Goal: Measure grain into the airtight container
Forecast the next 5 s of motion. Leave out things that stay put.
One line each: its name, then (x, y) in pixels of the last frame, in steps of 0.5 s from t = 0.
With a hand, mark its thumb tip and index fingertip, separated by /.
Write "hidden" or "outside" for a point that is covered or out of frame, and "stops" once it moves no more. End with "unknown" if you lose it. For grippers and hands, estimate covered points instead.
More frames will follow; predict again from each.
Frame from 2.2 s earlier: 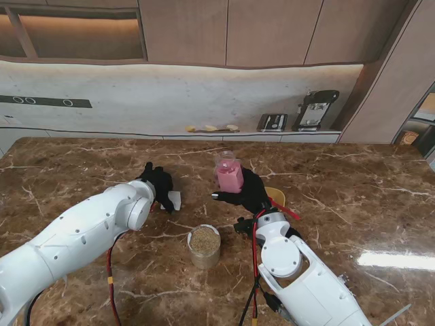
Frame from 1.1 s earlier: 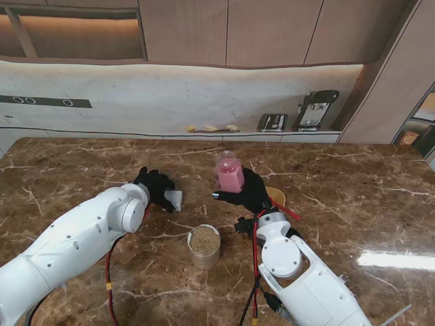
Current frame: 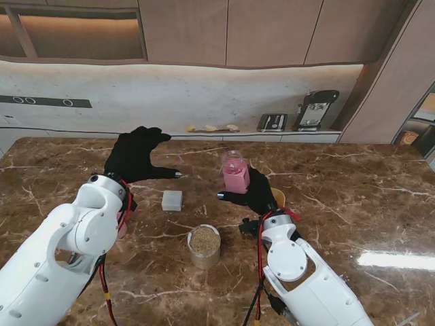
clear jar with pink lining: (235, 173) (235, 174) (230, 177) (224, 178) (224, 179) (225, 179) (226, 179) (225, 180) (223, 181) stops
left hand: (181, 175)/(171, 137) (147, 195)/(127, 153) (120, 222)/(88, 182) (112, 255)/(77, 226) (116, 260)/(83, 236) (123, 258)/(91, 237) (121, 257)/(91, 232) (116, 255)/(92, 222) (118, 249)/(98, 214) (121, 245)/(105, 209) (124, 241)/(104, 211)
right hand: (217, 196)/(243, 168) (217, 197)/(242, 169) (213, 200)/(237, 171) (208, 202)/(231, 171) (208, 202)/(231, 172) (210, 202)/(233, 173) (211, 202)/(234, 173) (210, 204)/(233, 174) stops

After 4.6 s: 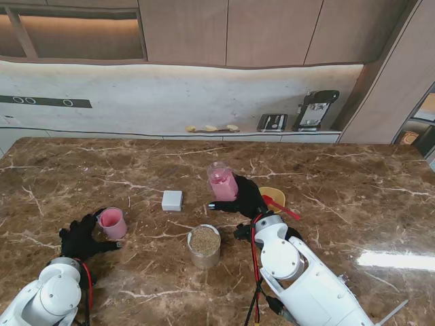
clear jar with pink lining: (222, 182) (222, 182) (223, 182) (224, 181) (225, 181) (229, 179) (239, 174) (245, 172) (246, 173) (241, 176) (241, 177)
pink measuring cup: (113, 223) (113, 223) (114, 223) (117, 223) (118, 222) (118, 213) (132, 188) (163, 164) (187, 155) (203, 152) (209, 154)
left hand: (122, 244)/(106, 209) (124, 240)/(104, 211) (128, 239)/(105, 209) (130, 237)/(109, 208) (133, 236)/(111, 206) (134, 228)/(109, 204) (146, 206)/(122, 179) (175, 185)/(155, 153) (194, 177)/(180, 141) (206, 175)/(198, 137) (208, 176)/(208, 137)
right hand: (209, 206)/(230, 175) (209, 206)/(230, 175) (209, 206)/(230, 175) (209, 205)/(231, 175) (210, 205)/(232, 175) (215, 202)/(236, 173) (223, 197)/(245, 168) (229, 194)/(252, 166) (230, 197)/(254, 166) (228, 199)/(250, 168) (228, 200)/(249, 168)

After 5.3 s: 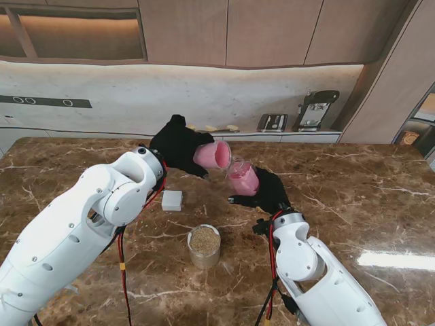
pink measuring cup: (212, 155) (215, 155) (217, 155) (220, 157) (222, 158) (221, 158) (223, 156) (225, 154) (224, 154) (223, 155) (221, 156)
left hand: (208, 177)/(213, 138) (209, 173)/(216, 137) (209, 171)/(220, 137) (207, 169)/(225, 137) (206, 168)/(228, 137) (205, 168)/(228, 139) (206, 164)/(231, 136) (207, 162)/(234, 135) (206, 162)/(234, 135) (205, 163)/(232, 136) (204, 167)/(230, 137)
right hand: (228, 200)/(249, 168) (228, 201)/(250, 169) (228, 202)/(250, 171) (228, 204)/(250, 173) (228, 204)/(249, 173) (228, 205)/(249, 173) (227, 204)/(249, 175) (224, 204)/(248, 176) stops

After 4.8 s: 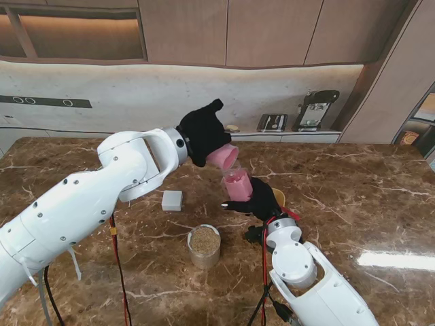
left hand: (204, 166)/(230, 137) (203, 168)/(228, 138) (205, 172)/(226, 139) (204, 172)/(227, 139) (203, 171)/(227, 139) (198, 173)/(224, 139) (194, 175)/(222, 139) (190, 172)/(222, 139) (192, 170)/(223, 139) (191, 164)/(228, 138) (189, 167)/(224, 139)

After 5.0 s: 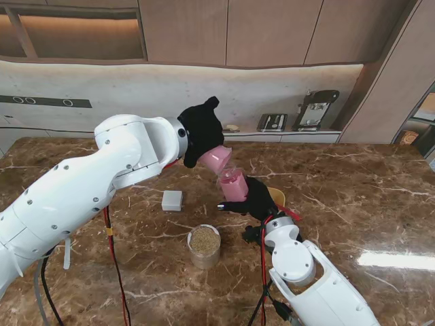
pink measuring cup: (215, 158) (214, 161) (215, 161) (217, 159) (217, 157) (219, 158) (222, 160) (222, 161) (221, 164) stops
left hand: (189, 167)/(224, 139) (190, 171)/(222, 141) (194, 173)/(222, 141) (198, 173)/(224, 139) (197, 170)/(222, 138) (200, 171)/(226, 139) (200, 171)/(229, 141) (200, 171)/(229, 142) (199, 173)/(230, 144) stops

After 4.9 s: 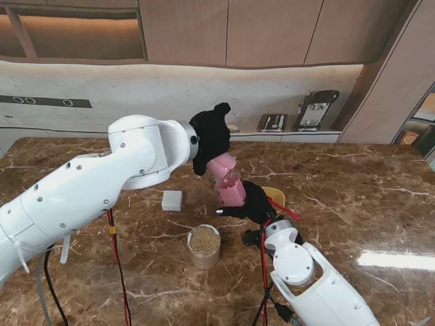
left hand: (200, 175)/(229, 145) (200, 176)/(229, 147) (200, 178)/(228, 147) (200, 179)/(228, 147) (200, 179)/(228, 148) (200, 177)/(227, 145) (200, 176)/(226, 143) (198, 175)/(224, 143) (197, 175)/(224, 143) (199, 174)/(227, 143) (200, 175)/(220, 141)

